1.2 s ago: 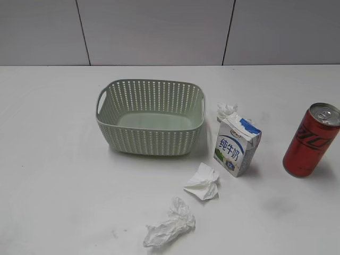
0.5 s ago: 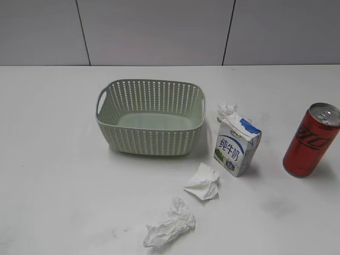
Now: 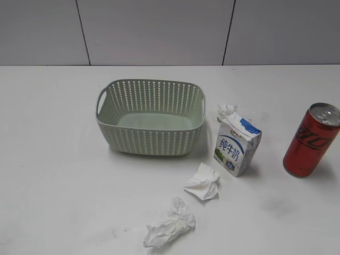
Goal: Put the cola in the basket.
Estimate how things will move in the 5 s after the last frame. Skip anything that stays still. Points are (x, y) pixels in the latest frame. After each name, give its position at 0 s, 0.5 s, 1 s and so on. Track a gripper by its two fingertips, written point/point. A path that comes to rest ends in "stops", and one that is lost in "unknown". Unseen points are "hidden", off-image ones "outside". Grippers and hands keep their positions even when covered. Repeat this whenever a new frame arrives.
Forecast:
red cola can: (312, 140) (312, 140) (312, 140) (311, 140) (302, 100) (267, 38) (190, 62) (180, 83) (171, 103) (168, 109) (168, 109)
robot's right gripper: outside outside (306, 124)/outside (295, 136)/(327, 134) (300, 109)/(327, 107) (259, 19)/(287, 14) (164, 71)/(187, 61) (155, 111)/(175, 101) (144, 91)/(170, 78) (195, 19)/(223, 14) (289, 10)/(319, 9)

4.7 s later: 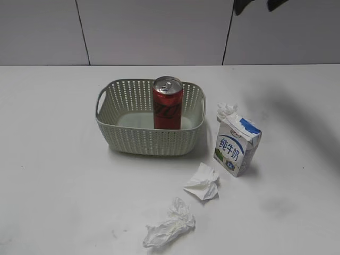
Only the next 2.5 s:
robot's right gripper: (235, 11)/(264, 8) (302, 25)/(334, 24) outside outside outside outside

